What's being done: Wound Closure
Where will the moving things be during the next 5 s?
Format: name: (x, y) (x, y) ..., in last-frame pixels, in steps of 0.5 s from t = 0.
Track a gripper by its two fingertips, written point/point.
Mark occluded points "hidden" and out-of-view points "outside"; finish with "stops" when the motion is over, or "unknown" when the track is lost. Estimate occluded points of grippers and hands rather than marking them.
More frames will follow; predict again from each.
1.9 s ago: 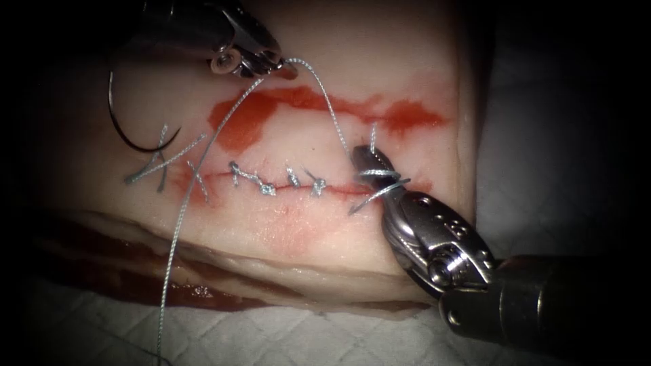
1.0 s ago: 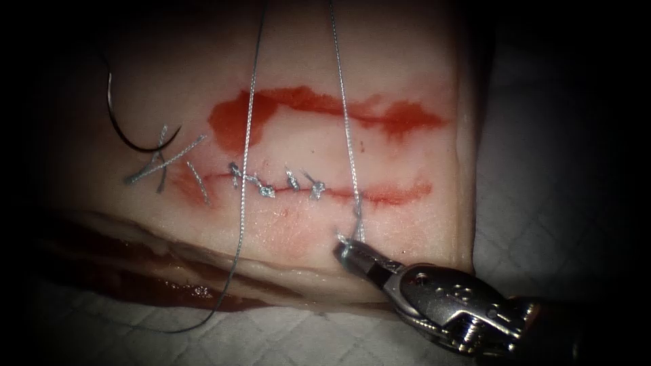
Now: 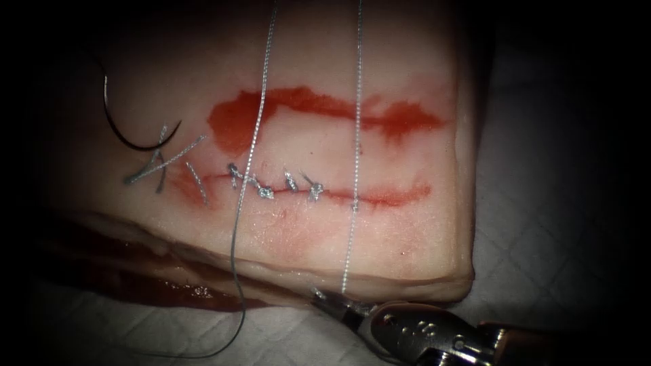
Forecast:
teal suture thread: (264, 97) (268, 98) (262, 102) (241, 107) (239, 123) (242, 142) (289, 205) (283, 181) (276, 157) (276, 146) (286, 155)
left gripper: outside outside outside outside outside (237, 175)/(234, 181) (263, 263)/(259, 270) (292, 200)/(288, 208) (321, 137)/(318, 145) (341, 108)/(338, 116) (346, 129)/(342, 136)
right gripper: (310, 300)/(315, 291) (308, 300)/(313, 291) (308, 312)/(318, 290) (313, 343)/(334, 287) (322, 288)/(347, 229) (306, 224)/(339, 171) (306, 195)/(341, 144) (294, 212)/(321, 155) (281, 229)/(302, 167) (294, 245)/(307, 179) (345, 259)/(350, 194)

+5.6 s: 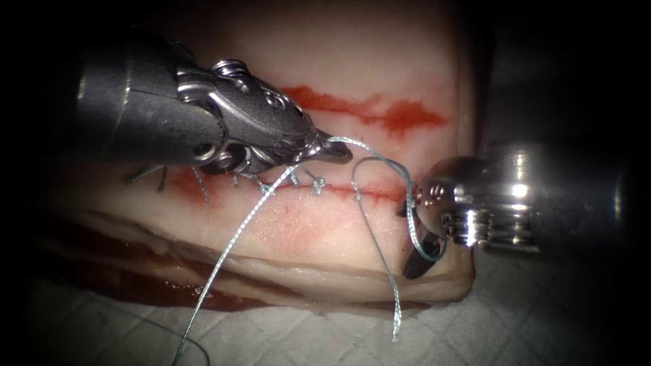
teal suture thread: (297, 166) (297, 165) (297, 165) (294, 176) (306, 239) (331, 305) (316, 300) (278, 293) (258, 285) (269, 291) (267, 293)
left gripper: (352, 154)/(348, 161) (351, 154)/(346, 161) (349, 155)/(344, 162) (343, 170)/(338, 176) (326, 250)/(322, 256) (314, 350)/(310, 355) (317, 365)/(313, 365) outside outside outside outside
right gripper: (407, 276)/(401, 210) (388, 284)/(391, 252) (373, 293)/(382, 284) (377, 284)/(386, 281) (384, 223)/(392, 224) (373, 144)/(378, 149) (374, 114)/(378, 121) (379, 116)/(383, 123) (389, 111)/(392, 118) (400, 99)/(402, 106) (400, 87)/(403, 95)

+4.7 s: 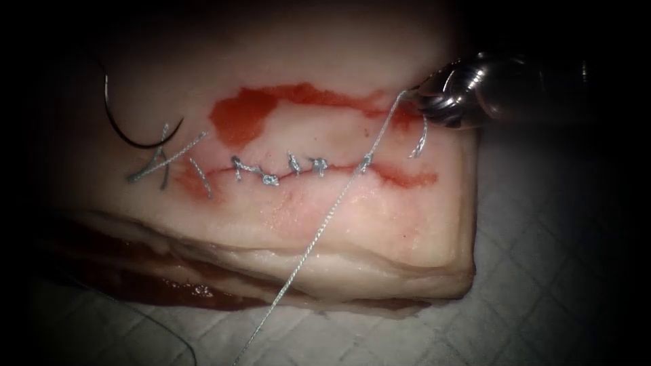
teal suture thread: (279, 297) (260, 291) (241, 280) (239, 281) (240, 268) (240, 206) (239, 145) (233, 132) (226, 132) (237, 163) (264, 189)
left gripper: outside outside outside outside outside outside (224, 90)/(223, 102) (250, 91)/(249, 103) (282, 93)/(283, 104) (306, 137)/(306, 146) (322, 174)/(322, 182)
right gripper: (403, 94)/(405, 101) (399, 83)/(401, 90) (392, 86)/(395, 94) (396, 82)/(399, 89) (395, 91)/(401, 93) (373, 135)/(389, 111) (350, 179)/(378, 129) (353, 187)/(387, 128) (361, 185)/(401, 122) (315, 234)/(330, 163) (303, 197)/(324, 133)

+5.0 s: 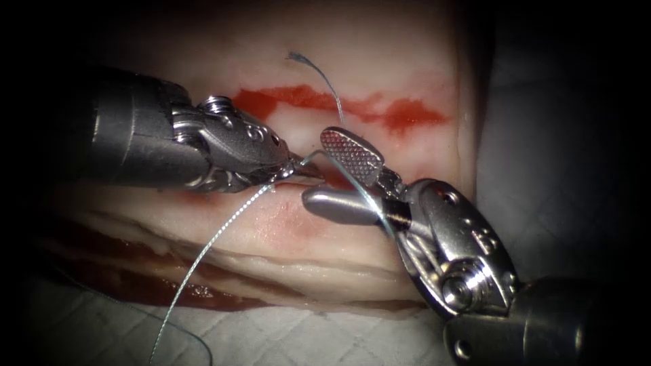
teal suture thread: (264, 189) (263, 157) (276, 211) (284, 221) (289, 215) (293, 208) (279, 189) (231, 136) (226, 130) (244, 128) (261, 127)
left gripper: (322, 174)/(322, 182) (324, 126)/(322, 135) (324, 196)/(322, 203) (321, 213)/(319, 221) (318, 211)/(315, 218) (315, 207)/(312, 215) (306, 182)/(303, 189) (281, 99)/(277, 106) outside outside outside
right gripper: (303, 197)/(324, 133) (294, 224)/(318, 170) (287, 195)/(316, 140) (285, 154)/(316, 106) (284, 115)/(316, 75) (284, 83)/(312, 55) (296, 87)/(303, 78) (318, 130)/(325, 123) (331, 193)/(338, 184) (322, 223)/(328, 213) (313, 253)/(317, 243)

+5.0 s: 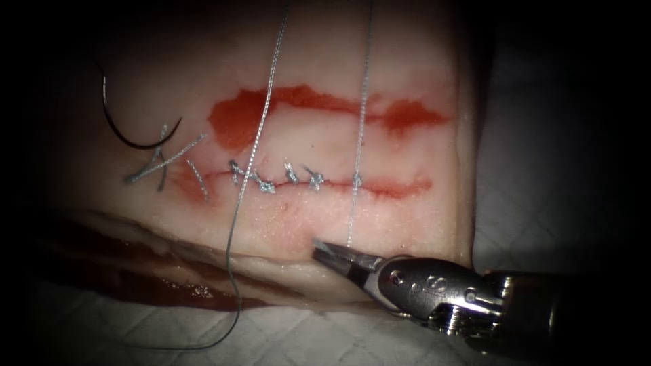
teal suture thread: (261, 127) (272, 124) (273, 124) (260, 122) (234, 142) (229, 132) (233, 139) (237, 142) (241, 142) (225, 138) (196, 132)
right gripper: (313, 253)/(317, 243) (313, 264)/(318, 254) (310, 269)/(315, 259) (307, 341)/(322, 286) (386, 298)/(401, 241) (370, 269)/(393, 208) (361, 163)/(396, 121) (355, 111)/(395, 79) (344, 131)/(382, 99) (323, 139)/(359, 108) (303, 143)/(339, 112)

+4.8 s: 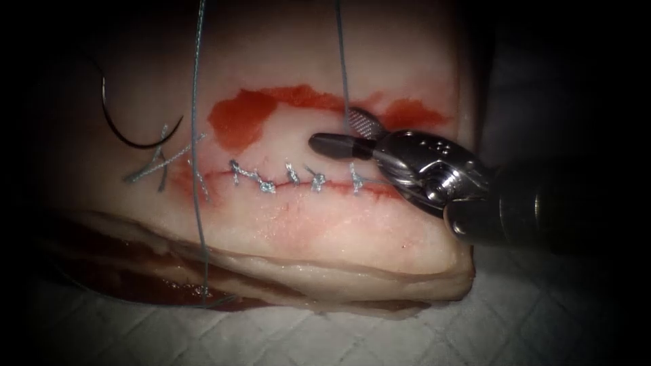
right gripper: (309, 141)/(345, 111) (294, 146)/(330, 115) (284, 148)/(315, 121) (296, 138)/(303, 131) (299, 131)/(308, 123) (291, 139)/(310, 121) (282, 147)/(313, 120) (282, 151)/(319, 119) (290, 163)/(327, 127) (287, 167)/(323, 130) (288, 154)/(312, 130)

